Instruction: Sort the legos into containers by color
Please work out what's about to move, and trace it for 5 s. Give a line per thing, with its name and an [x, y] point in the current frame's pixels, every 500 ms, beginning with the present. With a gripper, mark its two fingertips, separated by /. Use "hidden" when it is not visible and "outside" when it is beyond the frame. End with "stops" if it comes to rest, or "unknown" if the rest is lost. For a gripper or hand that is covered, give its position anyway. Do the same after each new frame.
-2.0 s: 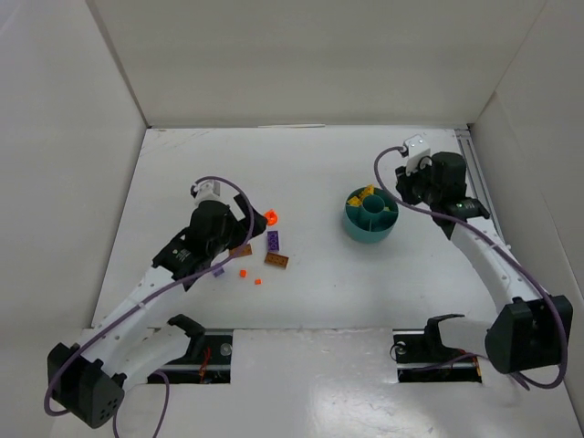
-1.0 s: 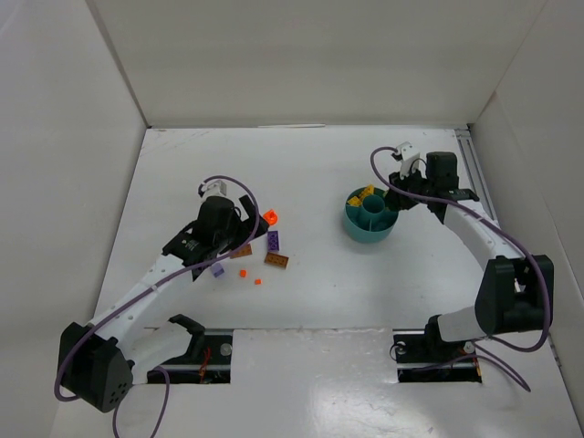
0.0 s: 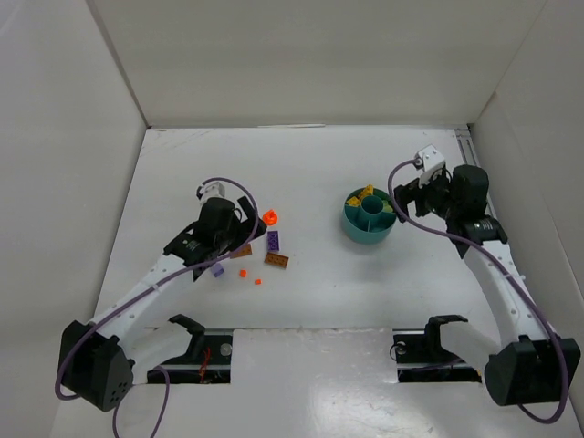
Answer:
dark purple brick: [273, 241] hidden hidden hidden [319, 240] [322, 240] [322, 239] [321, 238] [353, 221] [398, 200] [393, 215]
robot's left gripper: [236, 239]/[264, 225] [261, 246]/[287, 241] [272, 240]/[285, 239] [286, 235]/[296, 235] [317, 239]/[322, 248] [321, 240]/[326, 249] [320, 236]/[324, 246] [318, 232]/[324, 242] [311, 220]/[332, 248] [267, 237]/[297, 235] [227, 257]/[254, 238]
robot's right gripper: [389, 200]/[415, 183] [402, 222]/[430, 205] [407, 225]/[437, 209] [392, 230]/[417, 210] [357, 226]/[373, 209] [319, 233]/[332, 224] [315, 234]/[322, 230] [318, 234]/[321, 232] [349, 207]/[352, 205] [403, 195]/[408, 194] [398, 210]/[403, 209]

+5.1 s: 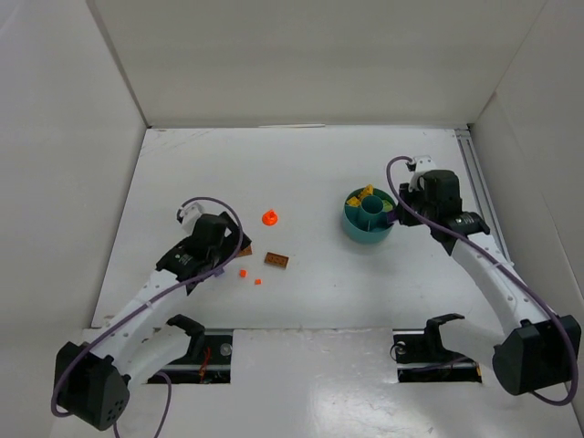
dark purple brick: [392, 217] [387, 218] hidden [374, 226] [374, 226] [374, 226] hidden hidden hidden hidden hidden
small lavender brick: [217, 270] [217, 270] [217, 270] [218, 270] [223, 267] [226, 266] [238, 260] [266, 228] [276, 227] stops
robot's left gripper: [221, 259]/[247, 238] [204, 269]/[225, 242] [203, 278]/[223, 252] [210, 270]/[220, 258] [214, 263]/[224, 253] [218, 269]/[228, 260] [225, 265]/[234, 258] [260, 223]/[267, 219] [273, 221]/[277, 221] stops
robot's right gripper: [396, 210]/[401, 209] [390, 211]/[394, 210] [375, 216]/[392, 212] [384, 213]/[404, 208] [388, 216]/[410, 212] [393, 218]/[415, 214] [387, 218]/[408, 211] [325, 249]/[331, 225] [294, 247]/[297, 217] [273, 240]/[276, 209] [268, 238]/[270, 213]

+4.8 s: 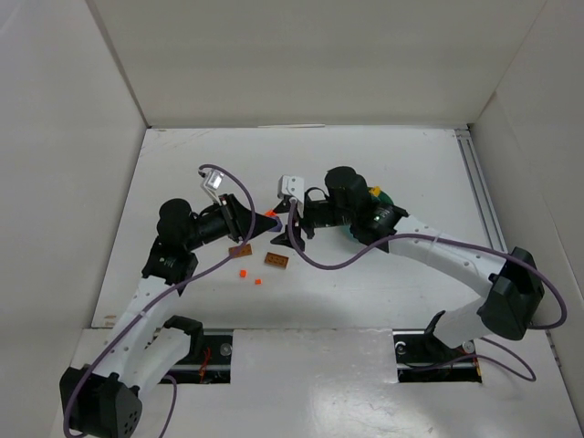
small lavender brick: [276, 224] [275, 224] [282, 220] [311, 209] hidden hidden [368, 227] stops
robot's left gripper: [271, 219]/[276, 220] [270, 218]/[274, 219] [266, 217]/[277, 220] [263, 218]/[279, 219] [234, 231]/[258, 218] [224, 242]/[249, 225] [224, 245]/[248, 227] [223, 246]/[247, 228] [236, 247]/[263, 234] [253, 224]/[279, 217] [256, 219]/[278, 214]
robot's right gripper: [270, 240]/[272, 213] [267, 234]/[268, 218] [267, 234]/[268, 220] [293, 227]/[296, 214] [371, 210]/[381, 203] [377, 221]/[388, 215] [372, 223]/[387, 215] [367, 224]/[385, 213] [367, 227]/[386, 210] [369, 227]/[389, 209] [372, 226]/[392, 209]

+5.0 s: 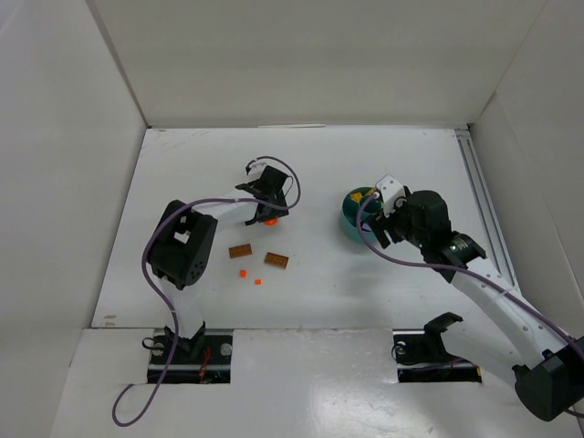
round orange piece: [269, 218] [271, 219] [285, 218] [325, 238] [337, 250] [339, 249] [338, 249] [336, 249] [333, 249] [332, 241] [349, 200]
robot's left gripper: [257, 219]/[278, 214] [266, 215]/[275, 213] [277, 213]/[285, 211] [303, 194]/[310, 192] [288, 212]/[296, 210] [272, 230]/[281, 227] [268, 235]/[275, 232] [265, 238]/[273, 235] [263, 240]/[271, 237] [261, 242]/[271, 237] [253, 246]/[280, 237]
robot's right gripper: [372, 227]/[392, 209] [373, 229]/[393, 212] [363, 233]/[380, 213] [314, 237]/[327, 220] [326, 252]/[342, 239] [345, 253]/[359, 251] [341, 252]/[353, 251] [338, 252]/[347, 252] [336, 246]/[338, 246] [337, 235]/[337, 235] [357, 192]/[357, 192]

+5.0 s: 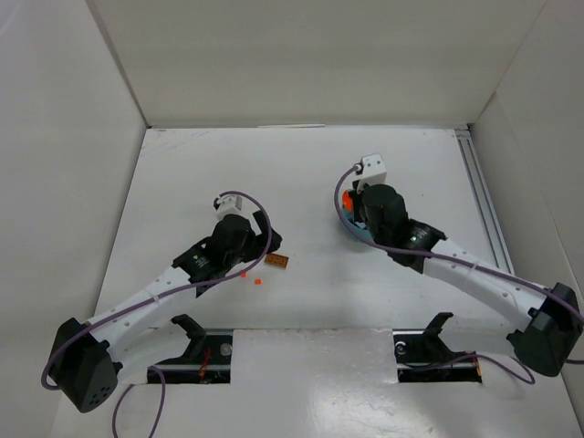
robot's left gripper: [254, 246]/[279, 237] [251, 249]/[281, 240] [245, 264]/[274, 252] [240, 273]/[268, 257] [221, 269]/[246, 248] [219, 270]/[243, 247] [218, 271]/[243, 248] [216, 271]/[241, 248] [217, 270]/[242, 247] stops
robot's right gripper: [357, 193]/[357, 193] [358, 199]/[358, 199] [355, 197]/[355, 196] [349, 201]/[356, 198] [288, 252]/[293, 237] [260, 287]/[261, 272] [255, 284]/[256, 271] [255, 277]/[255, 275] [257, 267]/[257, 267] [264, 286]/[265, 276] [264, 282]/[265, 275]

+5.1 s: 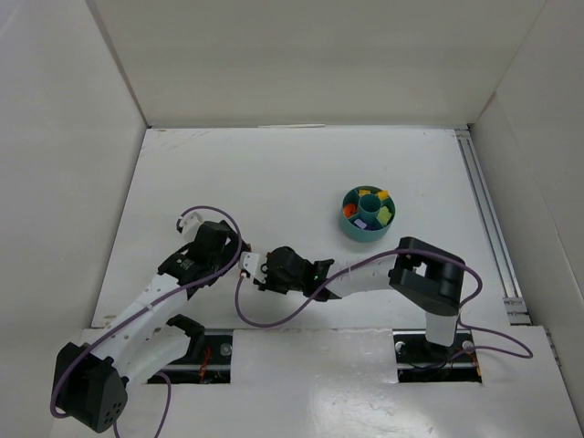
robot's left gripper: [221, 268]/[246, 247] [222, 268]/[247, 247] [225, 267]/[250, 247] [227, 278]/[252, 259] [230, 280]/[254, 263] [232, 278]/[253, 263] [236, 273]/[248, 264] [239, 272]/[247, 267] [241, 274]/[246, 271] [285, 207]/[290, 205] [348, 183]/[354, 182]
robot's right gripper: [265, 280]/[265, 277] [270, 278]/[270, 277] [298, 231]/[299, 230] [340, 187]/[341, 186] [346, 195]/[349, 192] [347, 199]/[356, 193] [358, 206]/[367, 200] [366, 206]/[375, 200] [373, 206]/[384, 200] [422, 214]/[451, 214] [434, 225]/[472, 229]

